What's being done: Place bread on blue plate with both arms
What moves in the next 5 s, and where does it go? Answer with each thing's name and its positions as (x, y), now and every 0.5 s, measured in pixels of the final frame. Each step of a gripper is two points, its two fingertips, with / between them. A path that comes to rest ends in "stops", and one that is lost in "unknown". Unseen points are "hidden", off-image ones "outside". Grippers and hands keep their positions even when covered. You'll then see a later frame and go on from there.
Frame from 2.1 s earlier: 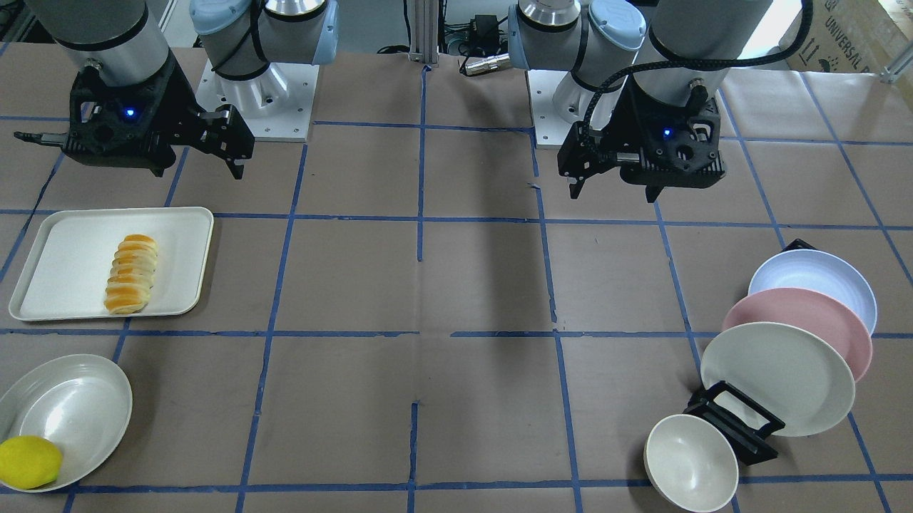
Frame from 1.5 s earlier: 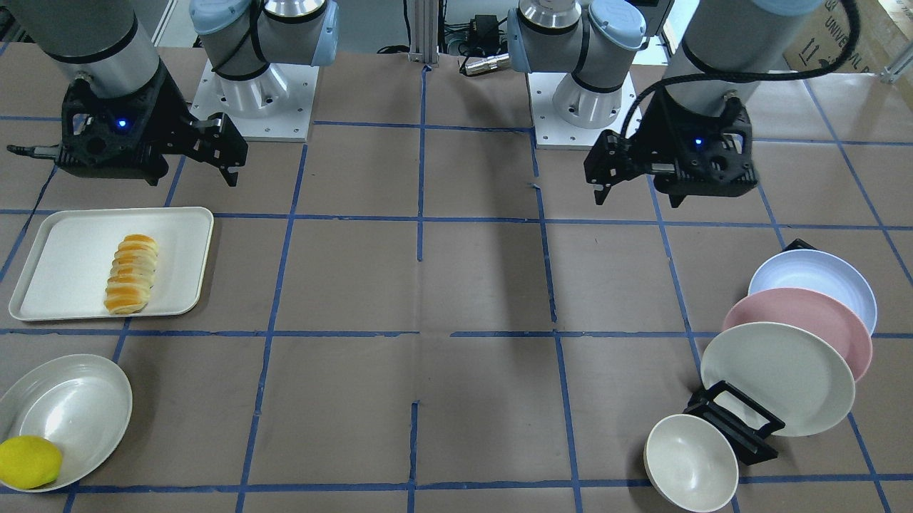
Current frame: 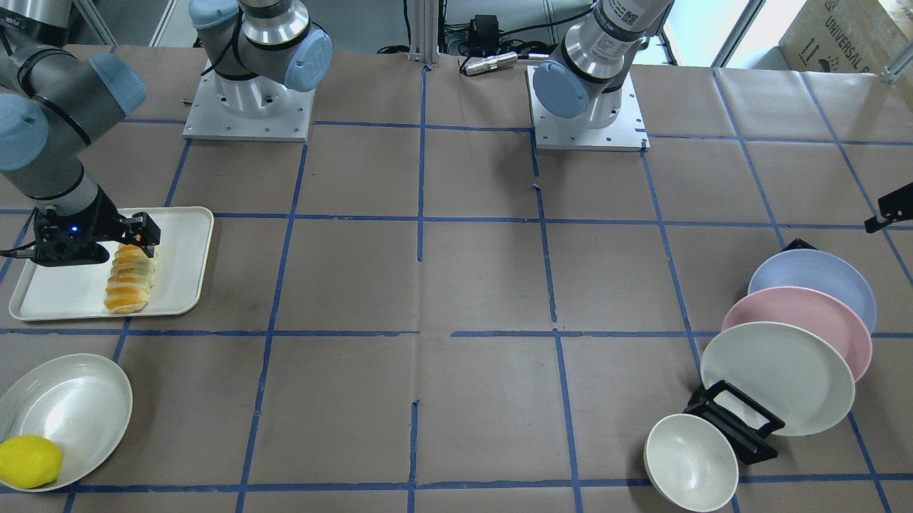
bread loaf: (131, 274) (127, 275) (123, 276) (118, 278) (77, 219) (103, 189) (138, 163) (173, 186) (208, 209) (226, 222) (228, 225)
blue plate: (812, 295) (809, 294) (806, 292) (803, 291) (808, 289) (828, 266) (848, 240) (796, 228) (742, 216) (650, 225) (523, 253)
robot's left gripper: outside/(869, 226) (891, 288)/(847, 274) (868, 307)/(829, 294) (861, 310)/(849, 306) (871, 309)/(868, 308) (901, 300)/(898, 299) outside outside (860, 213)/(857, 212) (705, 238)/(703, 237) (583, 267)/(581, 266)
robot's right gripper: (150, 254)/(98, 257) (159, 269)/(110, 273) (150, 272)/(123, 275) (128, 269)/(119, 270) (88, 218)/(80, 219) (52, 139)/(43, 139) (148, 156)/(139, 156) (226, 192)/(218, 191) (240, 204)/(231, 204) stops

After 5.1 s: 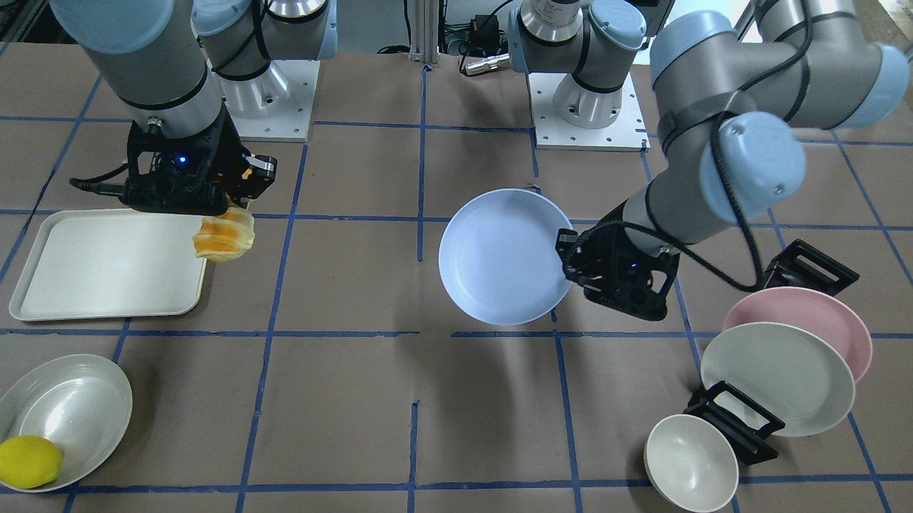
bread loaf: (228, 225) (230, 229) (236, 235) (280, 262) (324, 289) (360, 311) (391, 330) (422, 350) (418, 355) (411, 353) (404, 349)
blue plate: (506, 256) (460, 294) (418, 330) (419, 334) stops
robot's left gripper: (573, 274)/(571, 273) (502, 314)/(499, 313) (481, 336)/(477, 335) (519, 342)/(471, 331) (617, 254)/(551, 242) (644, 207)/(575, 197) (647, 204)/(576, 195) (647, 205)/(576, 196) (648, 201)/(578, 193) stops
robot's right gripper: (243, 208)/(235, 207) (246, 211)/(238, 211) (249, 216)/(241, 216) (269, 238)/(262, 238) (332, 270)/(325, 269) (380, 297)/(374, 297) (423, 326)/(416, 326) (429, 334)/(422, 334) (437, 329)/(408, 329) (443, 331)/(401, 332) (445, 335)/(398, 335)

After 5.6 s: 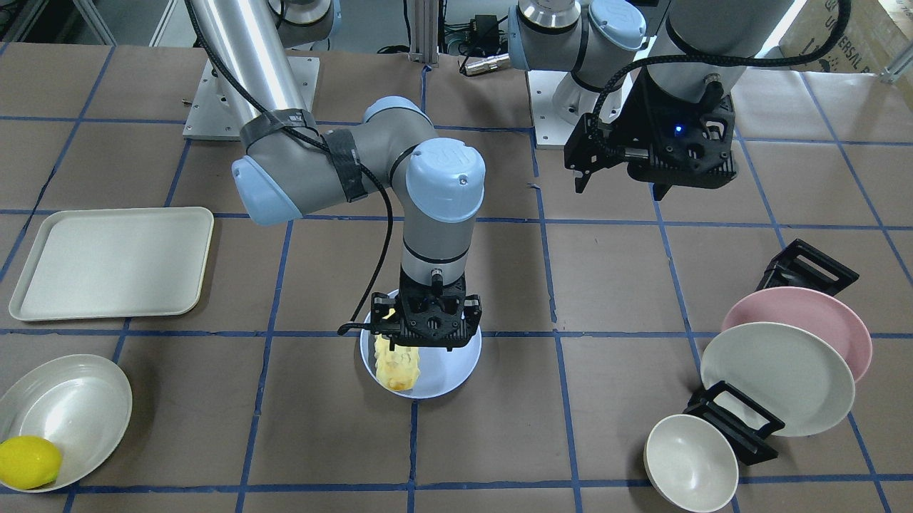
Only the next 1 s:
robot's right gripper: (446, 346)/(395, 345) (338, 336)/(263, 329) (223, 280)/(141, 258)

